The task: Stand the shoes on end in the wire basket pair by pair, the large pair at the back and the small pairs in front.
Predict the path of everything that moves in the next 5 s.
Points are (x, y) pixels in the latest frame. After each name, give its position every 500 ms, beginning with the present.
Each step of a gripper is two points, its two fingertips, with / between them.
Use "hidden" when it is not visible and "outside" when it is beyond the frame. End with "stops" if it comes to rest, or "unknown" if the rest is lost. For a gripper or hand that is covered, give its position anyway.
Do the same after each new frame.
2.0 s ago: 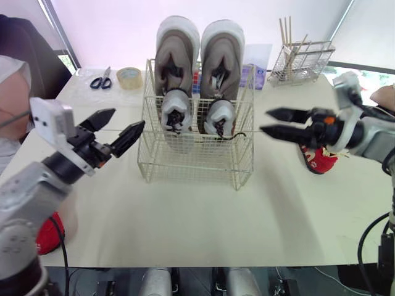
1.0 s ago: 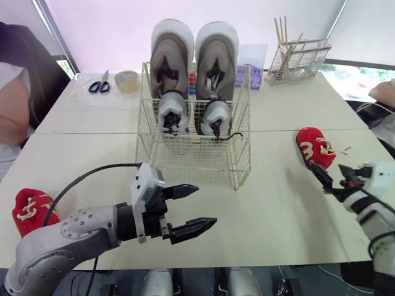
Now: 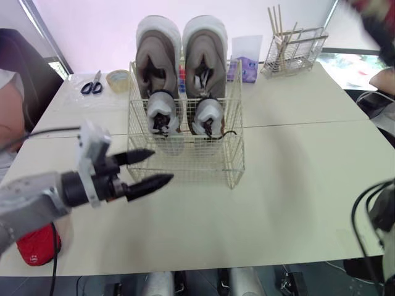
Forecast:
small red shoe: (378, 2) (279, 83) (217, 132) (212, 133) (207, 134) (195, 99) (196, 49) (207, 76) (218, 104) (228, 131) (225, 144)
left gripper: (155, 152)/(174, 176) (152, 143)/(162, 158) (153, 141)/(159, 150) (161, 144)/(170, 153) (173, 142)/(184, 144) (162, 118)/(172, 120) (164, 86)/(172, 79) (159, 112)/(169, 115) (154, 137)/(166, 152) (149, 162)/(163, 188) (146, 162)/(160, 186)
right gripper: (372, 1)/(357, 7) (298, 69)/(283, 93) (251, 112)/(237, 145) (244, 115)/(233, 145) (241, 116)/(228, 147) (259, 89)/(257, 114) (208, 65)/(209, 88) (216, 81)/(216, 102) (224, 97)/(222, 115) (232, 113)/(228, 129) (226, 129)/(222, 145)

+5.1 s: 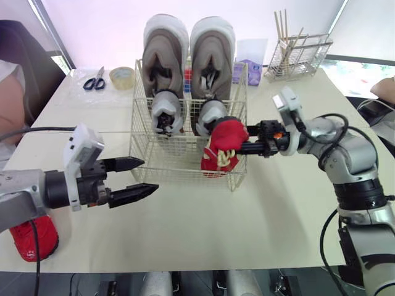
small red shoe: (225, 147) (227, 148) (229, 150) stops
small red shoe: (31, 226) (31, 226) (31, 226) (31, 226) (31, 226) (30, 225) (20, 223) (29, 198) (87, 142) (144, 85) (150, 95)
left gripper: (145, 162)/(159, 186) (131, 148)/(148, 169) (118, 135)/(137, 153) (12, 102)/(29, 109) outside outside (12, 219)/(25, 220) outside outside (128, 80)/(135, 80) (133, 89)/(141, 92)
right gripper: (225, 132)/(221, 149) (244, 100)/(240, 123) (264, 67)/(259, 98) (190, 94)/(204, 142) (158, 146)/(176, 196) (147, 166)/(164, 214) (149, 159)/(163, 206) (169, 147)/(179, 190) (215, 125)/(221, 158) (260, 104)/(262, 127) (258, 105)/(259, 127)

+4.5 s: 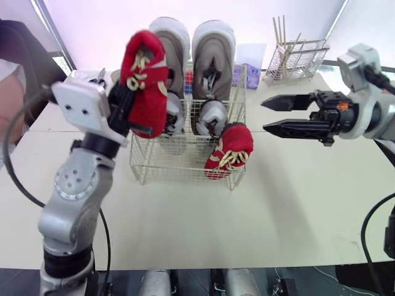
small red shoe: (144, 85) (150, 95) (156, 104) (161, 118) (176, 130) (177, 136) (180, 137) (184, 135) (189, 134) (189, 130) (188, 125)
small grey and white sneaker: (169, 121) (174, 122) (178, 122) (181, 123) stops
left gripper: (128, 80)/(135, 80) (133, 89)/(141, 92) (138, 98)/(147, 104) (143, 111)/(152, 119) (159, 122)/(166, 131) (159, 128)/(167, 138) (163, 129)/(170, 139) (168, 128)/(175, 139) (172, 127)/(180, 139) (172, 123)/(180, 136) (170, 117)/(178, 132)
right gripper: (260, 104)/(262, 127) (258, 105)/(259, 127) (256, 107)/(256, 127) (253, 107)/(252, 125) (259, 128)/(263, 151) (253, 151)/(258, 178) (255, 151)/(259, 176) (260, 145)/(264, 167) (266, 139)/(269, 159) (268, 137)/(271, 156) (269, 137)/(273, 154)

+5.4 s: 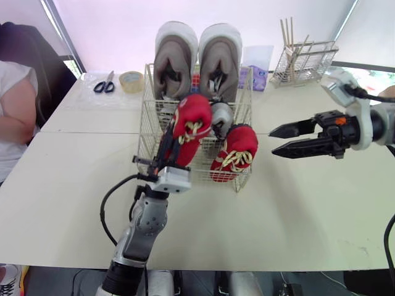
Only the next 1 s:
small red shoe: (188, 131) (183, 146) (173, 152)
left gripper: (173, 120)/(179, 138) (167, 139)/(175, 153) (141, 148)/(169, 164)
right gripper: (268, 134)/(271, 152) (263, 133)/(265, 150) (256, 138)/(255, 154)

